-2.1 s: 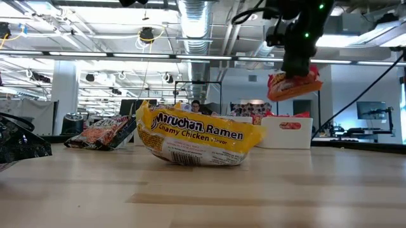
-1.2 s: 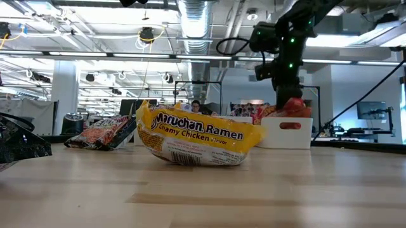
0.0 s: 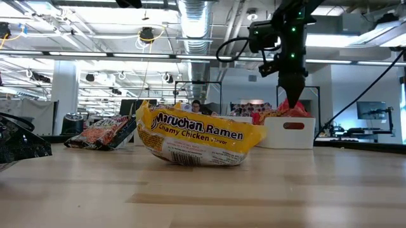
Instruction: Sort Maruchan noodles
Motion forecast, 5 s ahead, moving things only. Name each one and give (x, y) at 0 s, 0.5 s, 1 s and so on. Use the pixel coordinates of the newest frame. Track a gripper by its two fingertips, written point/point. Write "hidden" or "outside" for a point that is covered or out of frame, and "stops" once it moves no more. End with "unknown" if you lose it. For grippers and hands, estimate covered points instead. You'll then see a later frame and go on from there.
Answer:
orange ramen packet: (288, 115) (288, 119) (288, 124) (286, 124) stops
black and red ramen packet: (102, 132) (102, 132) (102, 132) (102, 132) (102, 132) (102, 132) (102, 132) (104, 133) (106, 134) (108, 135) (115, 134)
robot's left gripper: (139, 6)/outside (139, 6)/outside (139, 6)/outside (136, 9)/(130, 0) (136, 9)/(130, 0) (128, 16)/(122, 7) (119, 41)/(116, 37) (108, 59)/(104, 56) (107, 94)/(99, 94) (108, 123)/(101, 127) (105, 140)/(99, 145)
robot's right gripper: (291, 108)/(292, 104) (294, 113)/(297, 111) (294, 125)/(296, 124) (292, 127)/(295, 125) (292, 118)/(295, 116) (292, 107)/(294, 105) (288, 84)/(291, 84) (298, 37)/(300, 40) (309, 11)/(308, 17) (312, 8)/(311, 15) (313, 7)/(311, 14)

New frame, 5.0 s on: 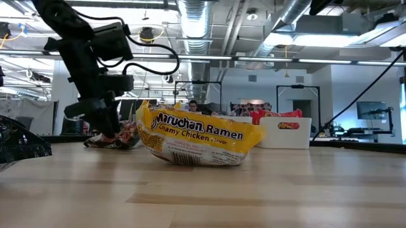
black and red ramen packet: (115, 134) (117, 134) (123, 136) (140, 130) (167, 106) (184, 81) (185, 79) (182, 83) stops
robot's left gripper: (105, 140)/(99, 145) (103, 146)/(103, 147) (119, 140)/(119, 140) (150, 114)/(150, 114) (171, 86)/(171, 86) (185, 57)/(185, 57) (185, 59)/(185, 59) stops
robot's right gripper: (313, 7)/(311, 14) (311, 7)/(310, 14) (311, 7)/(310, 14) (311, 6)/(310, 14) outside/(297, 9) outside/(272, 17) (234, 26)/(237, 44) (218, 56)/(222, 73) (215, 75)/(220, 91) (213, 73)/(220, 90) (207, 69)/(210, 85)

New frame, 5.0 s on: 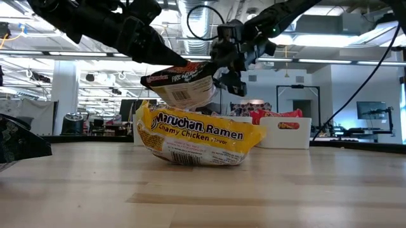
black and red ramen packet: (181, 85) (180, 88) (181, 89) (180, 90) (181, 89) (176, 109) (171, 134) (170, 139) (170, 139) (170, 139) (174, 139)
robot's left gripper: (185, 62)/(185, 62) (183, 66)/(183, 66) (183, 66)/(183, 66) (183, 67)/(183, 67) (184, 66)/(184, 66) (188, 56)/(188, 56) (185, 62)/(185, 62) (167, 35)/(167, 35) (154, 32)/(154, 32) (148, 29)/(148, 29) (146, 33)/(146, 33)
robot's right gripper: (207, 69)/(210, 85) (198, 72)/(197, 84) (198, 60)/(196, 73) (193, 60)/(191, 71) (188, 60)/(187, 70) (187, 65)/(188, 73) (193, 72)/(193, 76) (191, 67)/(191, 75) (181, 60)/(181, 67) (170, 103)/(171, 104) (179, 140)/(180, 133)

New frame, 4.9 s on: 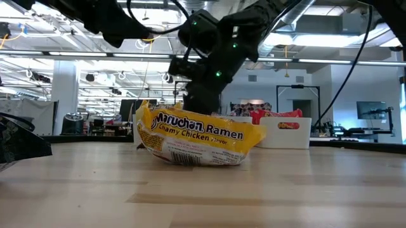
black and red ramen packet: (174, 139) hidden hidden hidden (232, 111) (229, 112) (228, 111) (228, 110) (227, 113) (226, 120) (225, 120)
robot's left gripper: (146, 33)/(146, 33) (146, 35)/(146, 35) (145, 36)/(145, 36) (145, 37)/(145, 37) (144, 38)/(144, 38) (144, 38)/(144, 38) (143, 41)/(143, 41) (142, 43)/(142, 43) stops
robot's right gripper: (177, 133)/(178, 129) (185, 143)/(186, 140) (197, 107)/(197, 107) (212, 81)/(212, 80) (221, 106)/(220, 106) (218, 107)/(217, 102) (213, 97)/(211, 91) (225, 95)/(224, 94) (233, 106)/(234, 107) (237, 121)/(238, 120) (218, 99)/(219, 98)

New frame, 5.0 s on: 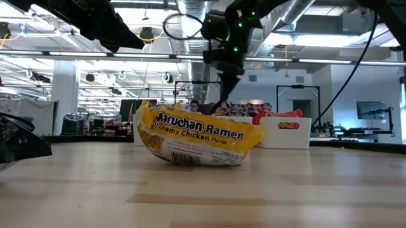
black and red ramen packet: (225, 120) (225, 120) (227, 124) (232, 126) (232, 126) (232, 125) (233, 125) (227, 125) stops
white plastic bin: (229, 132) (229, 132) (231, 132) (239, 132) (239, 132) (239, 132) (239, 132) (231, 132) stops
robot's left gripper: (142, 44)/(142, 44) (141, 45)/(141, 45) (141, 46)/(141, 46) (141, 46)/(141, 46) (140, 47)/(140, 47) (140, 47)/(140, 47) (140, 47)/(140, 47) (140, 47)/(140, 47) (139, 48)/(139, 48) (135, 56)/(135, 56) (133, 59)/(133, 59)
robot's right gripper: (222, 100)/(223, 99) (203, 107)/(205, 107) (214, 116)/(216, 116) (220, 118)/(223, 117) (221, 126)/(223, 126) (234, 102)/(236, 102) (241, 122)/(243, 122) (225, 120)/(227, 121) (249, 111)/(250, 111) (283, 98)/(282, 98) (346, 79)/(340, 80)

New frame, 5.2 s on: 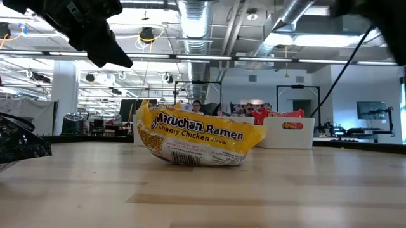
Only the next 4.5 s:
robot's left gripper: (131, 62)/(131, 62) (130, 63)/(130, 63) (130, 63)/(130, 63) (127, 68)/(127, 68) stops
robot's right gripper: outside/(398, 67) outside outside outside outside outside outside outside outside outside

